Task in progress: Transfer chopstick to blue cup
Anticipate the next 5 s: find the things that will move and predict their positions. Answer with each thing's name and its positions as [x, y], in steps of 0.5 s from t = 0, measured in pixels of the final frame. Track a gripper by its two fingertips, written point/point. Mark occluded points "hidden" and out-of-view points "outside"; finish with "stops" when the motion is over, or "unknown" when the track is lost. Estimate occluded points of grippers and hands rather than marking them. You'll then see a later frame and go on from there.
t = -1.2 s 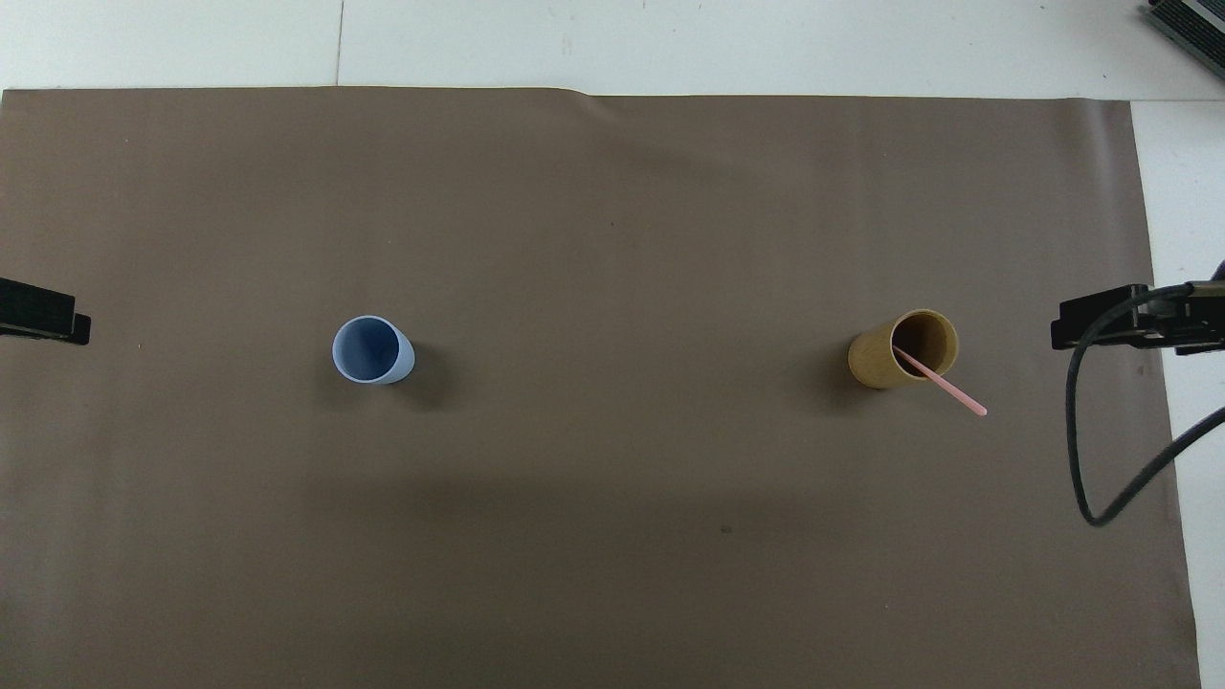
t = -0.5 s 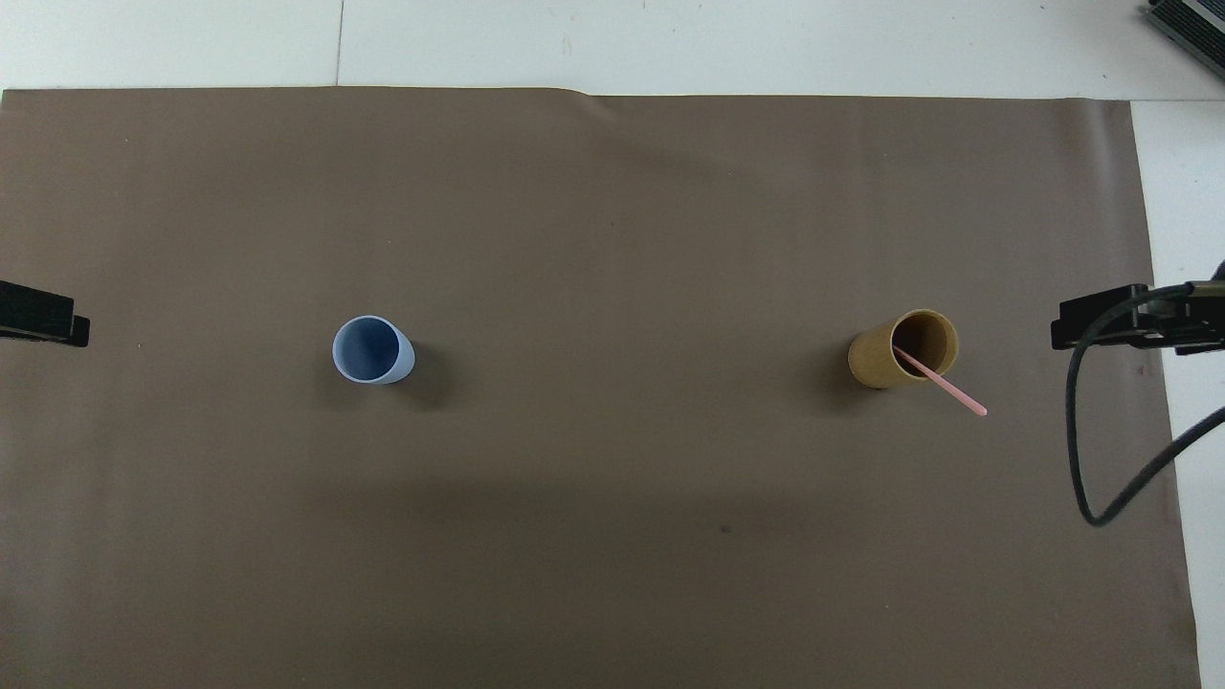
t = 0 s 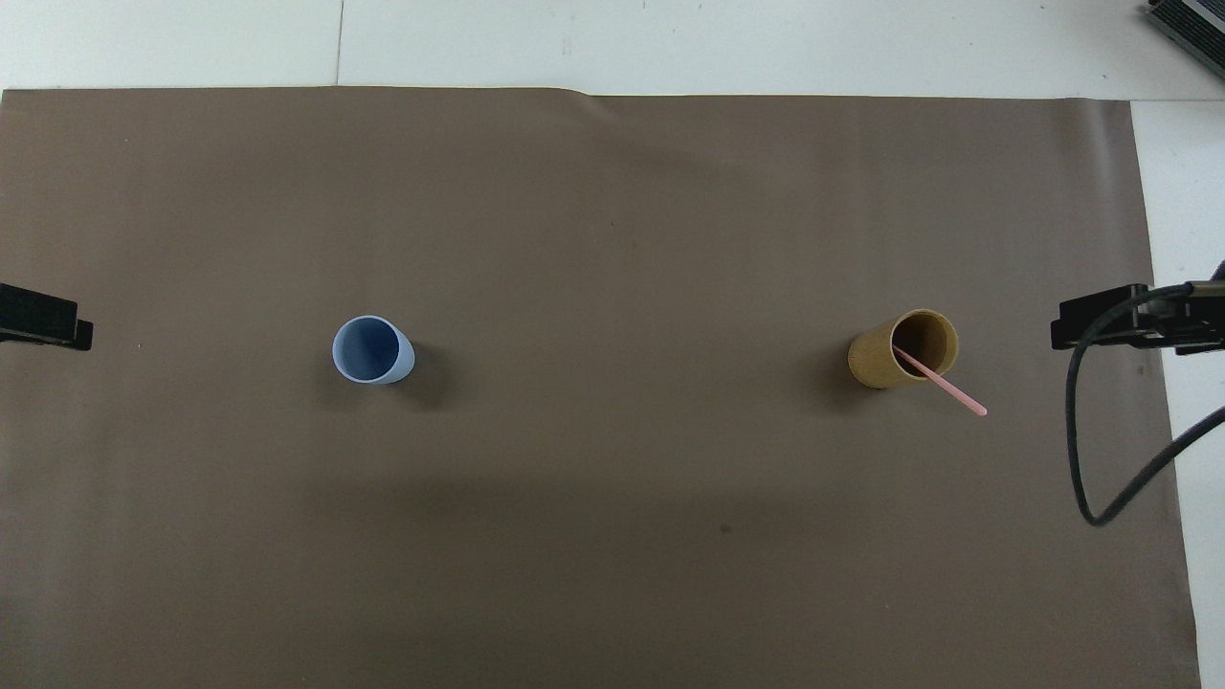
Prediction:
blue cup: [373, 350] [373, 350] [373, 350] [373, 350] [372, 345] [367, 329] [456, 335] [608, 358] [627, 368] stops
robot's left gripper: [79, 335]/outside [242, 336]/[150, 342] [338, 356]/[261, 369] [361, 341]/[289, 355] [350, 344]/[331, 347] [338, 326]/[334, 327] [486, 333]/[482, 333] [576, 348]/[572, 348] [598, 363]/[594, 363] [617, 365]/[581, 364] [586, 337]/[508, 340]
robot's right gripper: [1181, 342]/[1066, 336] [1181, 342]/[1066, 336] [1181, 342]/[1066, 336] [1181, 342]/[1066, 336] [1181, 342]/[1066, 336] [1181, 342]/[1066, 336] [1181, 342]/[1066, 336] [1181, 342]/[1066, 336] [1181, 342]/[1066, 336] [1181, 342]/[1066, 336] [1155, 340]/[1045, 334]

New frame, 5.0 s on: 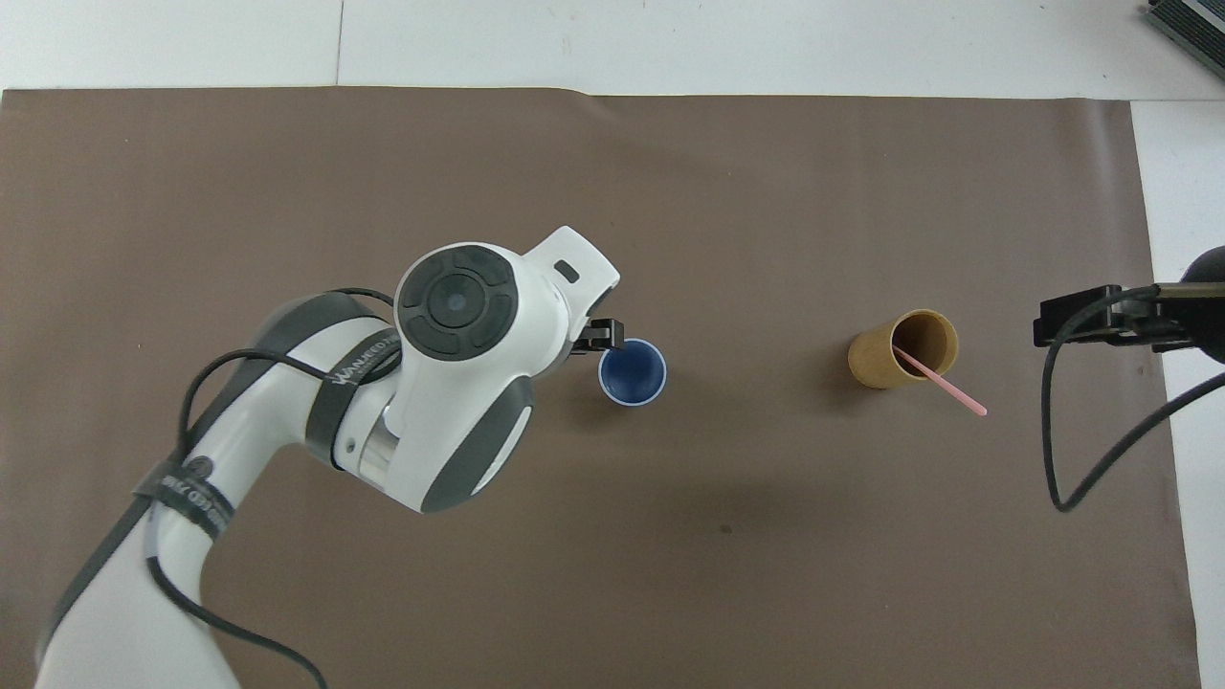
pink chopstick: [936, 379] [936, 379] [936, 379] [942, 375] [964, 369] [825, 374] [712, 385] [634, 389] [631, 392] [616, 404] [616, 404]
robot's left gripper: [592, 339]/[515, 342] [389, 307]/[301, 316] [229, 339]/[136, 336] [100, 362]/outside [100, 374]/outside [92, 380]/outside stops
robot's right gripper: [1158, 339]/[1047, 334] [1039, 369]/[958, 371] [975, 390]/[942, 395] [967, 393]/[960, 394] [1012, 398]/[1004, 399] [831, 401]/[823, 398] [659, 402]/[653, 397] [636, 399]/[631, 394] [643, 396]/[635, 388] [697, 374]/[641, 325] [898, 308]/[809, 294]

